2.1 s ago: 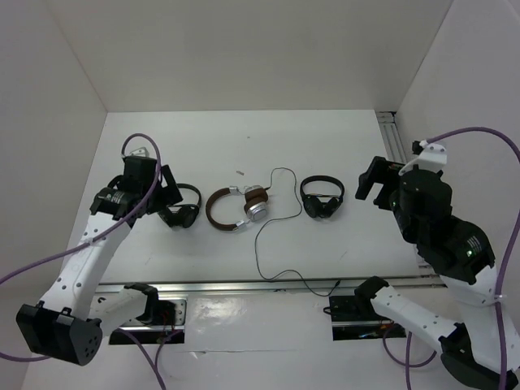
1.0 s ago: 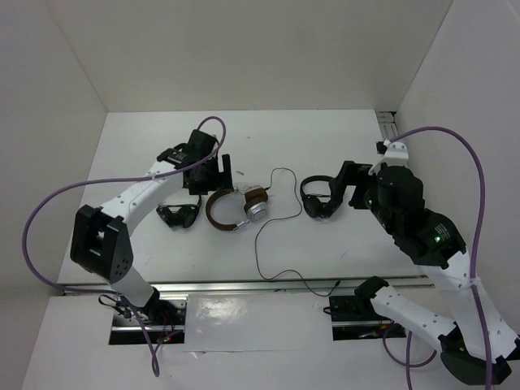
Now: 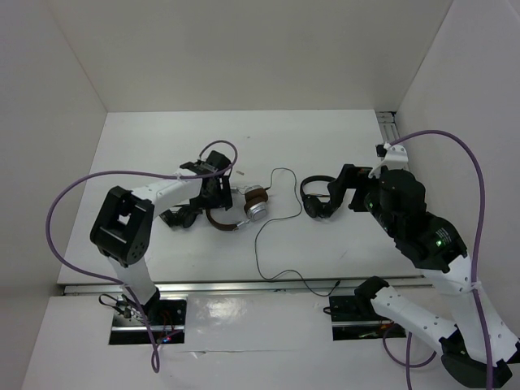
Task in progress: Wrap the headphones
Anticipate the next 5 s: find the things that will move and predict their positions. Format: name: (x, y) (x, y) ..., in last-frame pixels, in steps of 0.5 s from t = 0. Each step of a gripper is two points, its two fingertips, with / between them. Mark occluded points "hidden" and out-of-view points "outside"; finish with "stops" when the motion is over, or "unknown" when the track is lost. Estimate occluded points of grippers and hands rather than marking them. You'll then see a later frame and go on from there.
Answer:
brown and silver wired headphones: (237, 208) (238, 208) (241, 207) (238, 161) (217, 138) (200, 138) (209, 152) (230, 191) (249, 226) (257, 253) (254, 244)
robot's left gripper: (202, 212)/(225, 208) (209, 217)/(216, 216) (213, 215)/(213, 215) (203, 166)/(203, 166) (171, 140)/(171, 140) (157, 139)/(157, 139) (173, 154)/(173, 154) (197, 175)/(197, 175) (232, 201)/(232, 201) (251, 221)/(251, 221) (240, 206)/(240, 206)
robot's right gripper: (329, 184)/(360, 185) (328, 184)/(359, 184) (326, 184)/(356, 184) (297, 196)/(318, 191) (274, 182)/(296, 176) (273, 175)/(274, 175) (289, 173)/(289, 173) (298, 159)/(298, 159) (282, 174)/(282, 174) stops

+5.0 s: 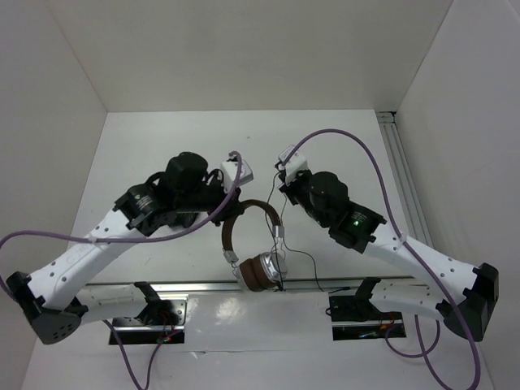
brown and silver wired headphones: (254, 245) (248, 225) (248, 187) (237, 155) (219, 127) (204, 114) (204, 129) (209, 146) (223, 167) (228, 182) (219, 155)
robot's left gripper: (244, 210)/(244, 210) (227, 189)/(227, 189) (216, 168)/(216, 168) (199, 155)/(199, 155) (181, 125)/(181, 125) (166, 120)/(166, 120) (172, 145)/(172, 145) (175, 154)/(175, 154) (193, 174)/(193, 174) (198, 182)/(198, 182) (185, 156)/(185, 155)
robot's right gripper: (283, 173)/(283, 173) (271, 180)/(271, 180) (251, 186)/(252, 185) (239, 195)/(240, 194) (239, 215)/(239, 215) (230, 245)/(230, 245) (215, 249)/(215, 249) (222, 227)/(222, 227) (241, 184)/(241, 184) (241, 172)/(241, 172) (215, 201)/(215, 201)

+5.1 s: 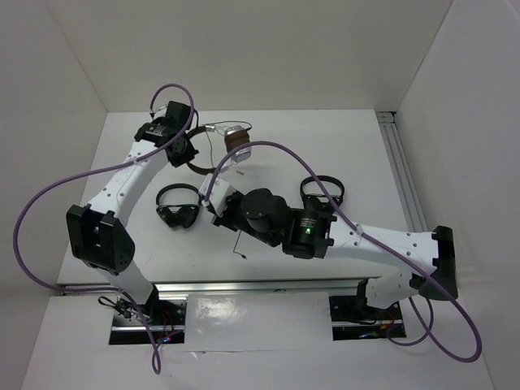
brown and silver wired headphones: (217, 148) (221, 188) (228, 210) (236, 222) (242, 223) (239, 216) (239, 211) (241, 189) (244, 152) (220, 118) (207, 127)
robot's left gripper: (186, 160)/(187, 160) (191, 194)/(191, 194) (192, 206)/(192, 206) (204, 213)/(204, 213) (211, 216)/(211, 216) (204, 208)/(204, 208) (200, 200)/(200, 200) (197, 180)/(197, 180) (204, 137)/(204, 137) (182, 122)/(182, 122) (174, 135)/(174, 134)
robot's right gripper: (212, 201)/(212, 201) (219, 178)/(219, 178) (229, 164)/(229, 164) (256, 140)/(256, 140) (268, 132)/(268, 132) (279, 126)/(279, 126) (268, 138)/(268, 138) (239, 163)/(239, 163) (232, 190)/(232, 190) (235, 221)/(235, 221) (221, 236)/(221, 236)

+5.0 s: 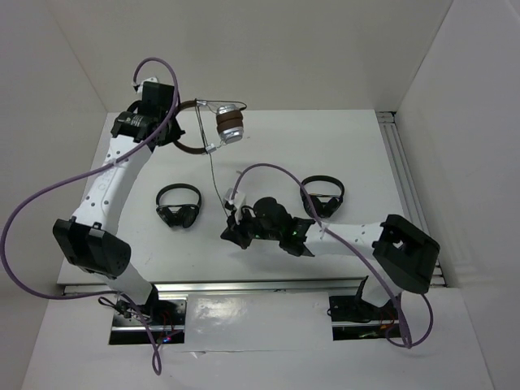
brown and silver wired headphones: (207, 127) (216, 159) (230, 195) (240, 213) (245, 219) (241, 214) (245, 207) (251, 197) (252, 187) (244, 175) (243, 180)
robot's left gripper: (174, 135)/(174, 135) (181, 157)/(181, 157) (198, 197)/(198, 197) (210, 215)/(210, 215) (213, 209)/(213, 209) (207, 200)/(207, 200) (211, 187)/(211, 187) (217, 179)/(217, 179) (218, 175)/(219, 175) (205, 170)/(205, 170) (207, 172)/(207, 172)
robot's right gripper: (221, 236)/(221, 236) (209, 212)/(209, 212) (231, 185)/(231, 185) (244, 173)/(244, 173) (262, 168)/(262, 168) (259, 165)/(262, 162) (257, 169)/(257, 168) (250, 184)/(252, 180) (259, 181)/(267, 173) (263, 192)/(279, 180) (306, 167)/(330, 168)

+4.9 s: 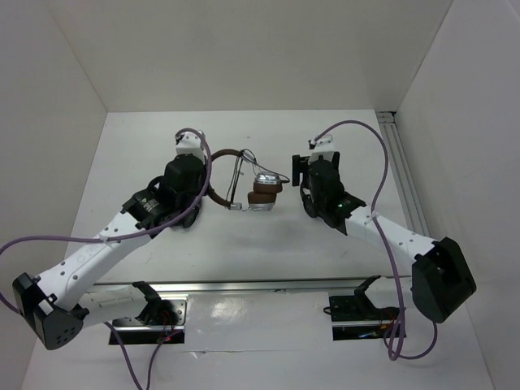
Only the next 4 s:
brown and silver wired headphones: (244, 180) (239, 180) (239, 186) (242, 194) (244, 199) (247, 201) (250, 202) stops
robot's left gripper: (207, 172)/(207, 172) (206, 157)/(206, 158) (225, 164)/(225, 164) (232, 169)/(232, 169) (238, 176)/(238, 176) (243, 176)/(243, 176) (238, 170)/(248, 187) (214, 125)/(236, 139) (127, 166)/(159, 158)
robot's right gripper: (298, 167)/(323, 165) (326, 163)/(350, 169) (324, 158)/(348, 164) (318, 160)/(342, 164) (316, 160)/(340, 164) (314, 162)/(339, 165) (314, 163)/(338, 166) (311, 164)/(337, 166) (343, 144)/(375, 150)

